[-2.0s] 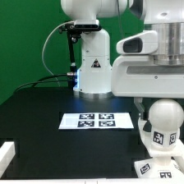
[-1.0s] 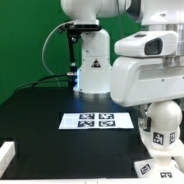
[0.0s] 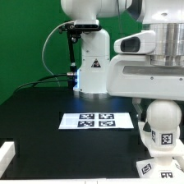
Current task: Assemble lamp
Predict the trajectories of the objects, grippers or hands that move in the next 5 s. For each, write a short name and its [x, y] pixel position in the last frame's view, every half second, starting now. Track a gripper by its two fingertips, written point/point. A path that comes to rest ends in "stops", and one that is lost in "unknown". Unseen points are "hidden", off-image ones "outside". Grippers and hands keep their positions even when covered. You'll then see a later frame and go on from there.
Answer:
white lamp bulb: [164, 124] [160, 125] [158, 125] [159, 125] stops
white lamp base: [162, 164] [158, 162] [156, 163] [157, 164] stops
gripper: [148, 120]/[182, 124] [149, 119]/[176, 128] [149, 118]/[174, 129] [151, 102]/[182, 111] [152, 101]/outside [164, 86]/outside [164, 81]/outside [146, 85]/[181, 89] [140, 89]/[175, 91] [130, 92]/[165, 93] [129, 95]/[164, 96]

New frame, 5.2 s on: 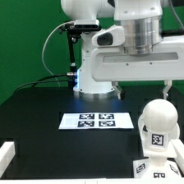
white lamp shade: [159, 129] [159, 129] [159, 129] [159, 129] [159, 129] [159, 129] [159, 129] [158, 128] [159, 126] [164, 125] [165, 124]
gripper: [126, 99]/[160, 98] [125, 100]/[159, 100] [120, 105]/[152, 106] [119, 105]/[150, 106] [113, 108]/[143, 109] [119, 109]/[151, 109] [118, 110]/[150, 110] [120, 116]/[151, 117] [120, 120]/[150, 122] [124, 120]/[155, 123] [140, 117]/[172, 121]

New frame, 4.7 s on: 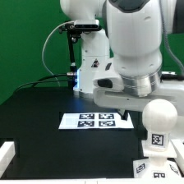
white lamp shade: [166, 125] [164, 124] [158, 125] [161, 124] [166, 123] [165, 118] [158, 95] [152, 94] [141, 90] [128, 91] [109, 93]
gripper: [129, 119]/[160, 122] [140, 116]/[172, 121] [141, 121]/[172, 126] [140, 122]/[165, 126] [150, 124]/[154, 125] [151, 121]/[152, 121] [138, 97]/[140, 97] [134, 97]/[136, 97] [123, 93]/[125, 93] [116, 96]/[118, 95] [103, 96]/[104, 96]

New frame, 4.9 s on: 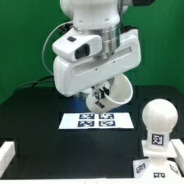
white lamp shade: [110, 93] [109, 93] [103, 93] [87, 96] [70, 94] [57, 105] [51, 108] [47, 110] [41, 109] [35, 109] [34, 109]
gripper: [102, 97]/[103, 96] [102, 97]/[103, 96] [104, 91]/[105, 91] [96, 92]/[97, 92] [85, 88]/[85, 87] [76, 96]/[74, 95] [70, 98]/[68, 97] [66, 97]/[65, 97] [59, 98]/[57, 97] [49, 99]/[48, 98] [53, 96]/[52, 95]

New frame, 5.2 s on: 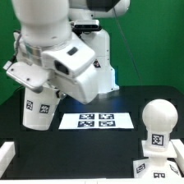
white lamp shade: [41, 107] [41, 106] [49, 110] [58, 112] [61, 118] [61, 123] [60, 127] [56, 132] stops
gripper: [61, 96]/[60, 95] [62, 99]/[61, 98] [71, 103]/[70, 102] [83, 108]/[81, 107] [84, 114]/[83, 113] [85, 124]/[84, 123] [85, 125]/[84, 124] [95, 132]/[74, 117] [96, 132]/[74, 117] [99, 111]/[80, 94] [85, 105]/[70, 87]

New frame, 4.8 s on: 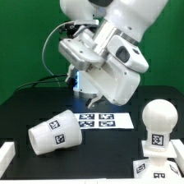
gripper: [88, 105]/[70, 86] [84, 105]/[73, 88] [62, 92]/[71, 83] [51, 89]/[70, 85] [40, 87]/[69, 90] [24, 92]/[57, 98] [31, 91]/[61, 98] [25, 97]/[44, 102] [29, 96]/[41, 102] [25, 95]/[33, 99] [22, 93]/[29, 100]

